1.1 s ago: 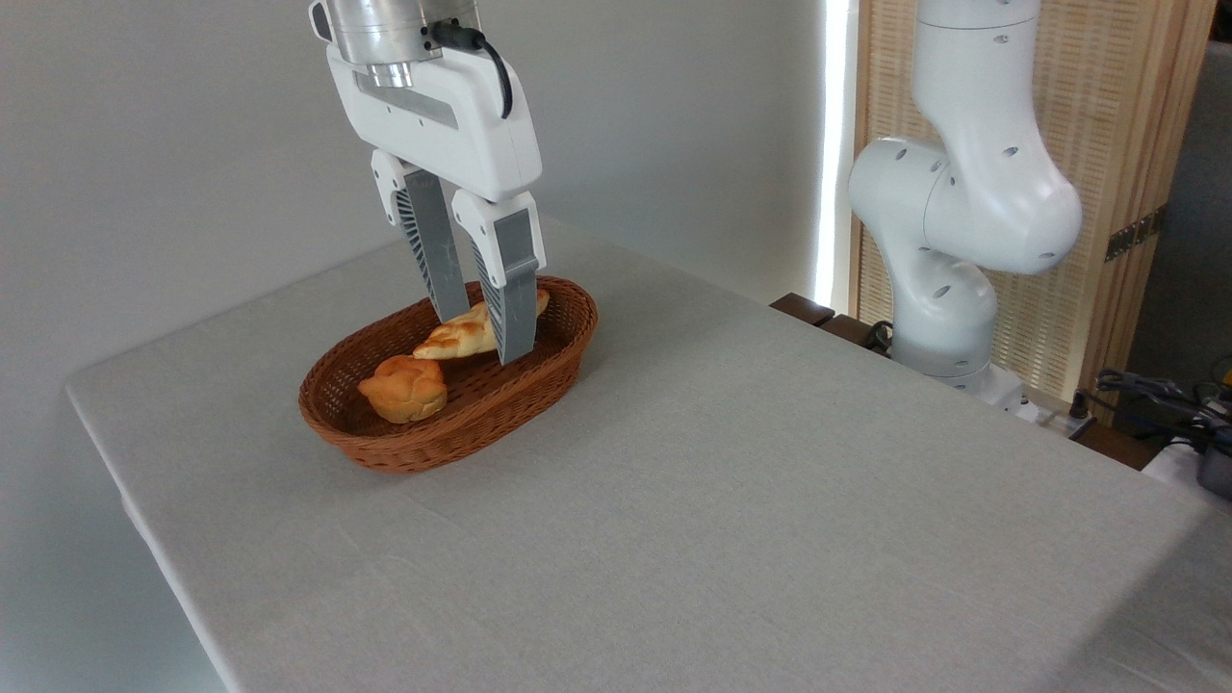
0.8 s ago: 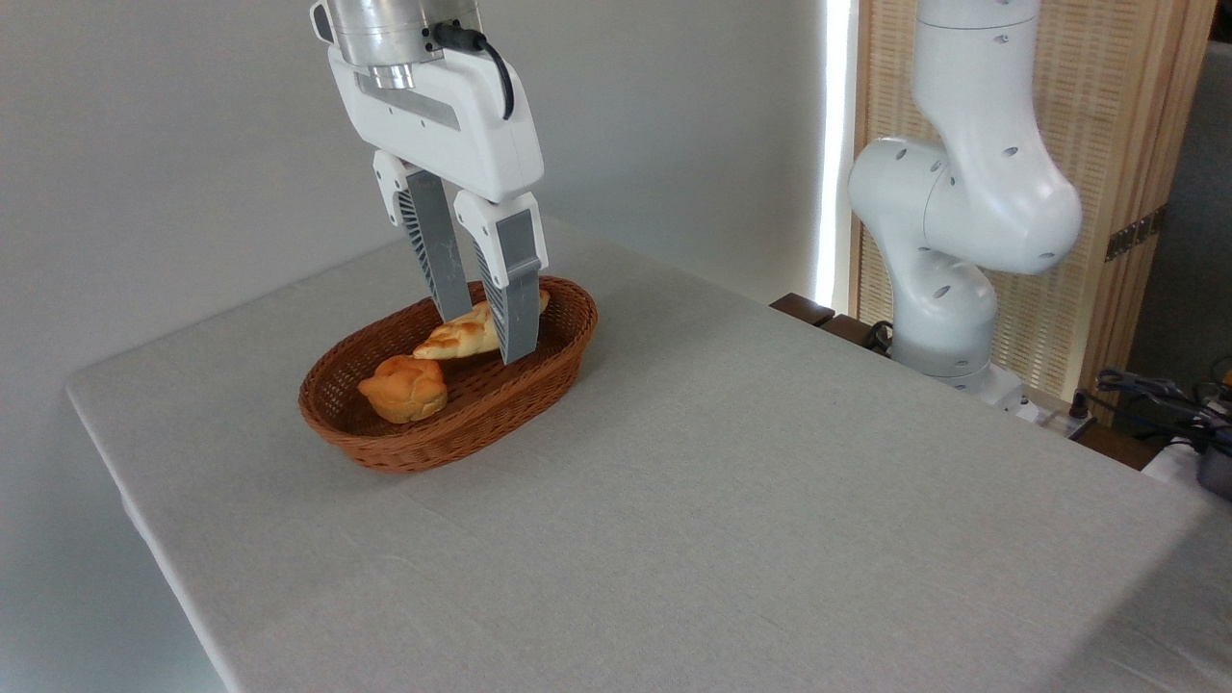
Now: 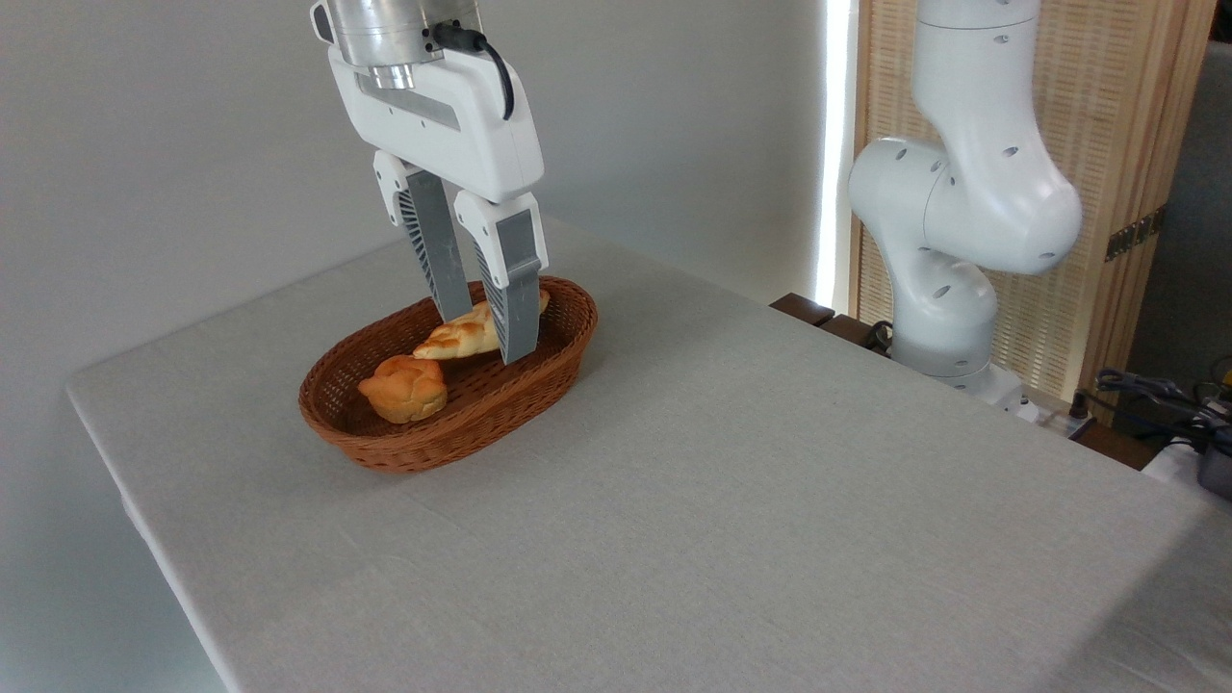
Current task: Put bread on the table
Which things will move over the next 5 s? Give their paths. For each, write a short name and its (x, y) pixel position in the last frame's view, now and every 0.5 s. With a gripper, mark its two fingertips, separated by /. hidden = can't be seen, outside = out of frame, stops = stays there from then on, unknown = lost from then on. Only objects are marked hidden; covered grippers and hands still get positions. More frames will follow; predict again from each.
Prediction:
robot gripper: (456, 316)/(518, 358) (431, 296)/(483, 339) (406, 293)/(449, 335) (403, 303)/(447, 343) (438, 311)/(477, 347) (455, 316)/(491, 349) (458, 315)/(493, 346) (459, 315)/(494, 345) (463, 318)/(498, 349) stops

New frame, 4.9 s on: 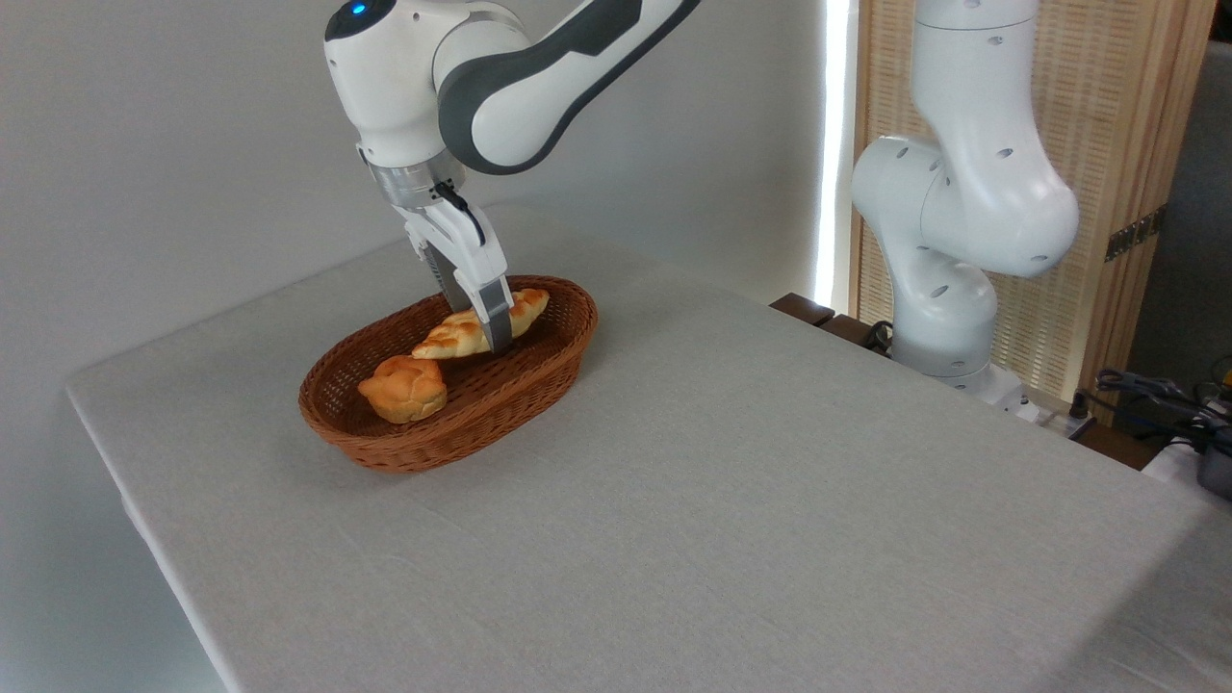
long braided bread: (483, 325) (479, 325) (475, 314) (479, 349) (488, 414) (497, 478) (502, 520) stops
robot gripper: (468, 321)/(500, 350) (472, 323)/(493, 341) (466, 307)/(487, 323) (471, 339)/(490, 356) (481, 403)/(499, 422) (492, 467)/(508, 489) (491, 489)/(522, 533) (475, 472)/(510, 526) (445, 320)/(499, 373) (452, 319)/(511, 370) (460, 318)/(524, 366)

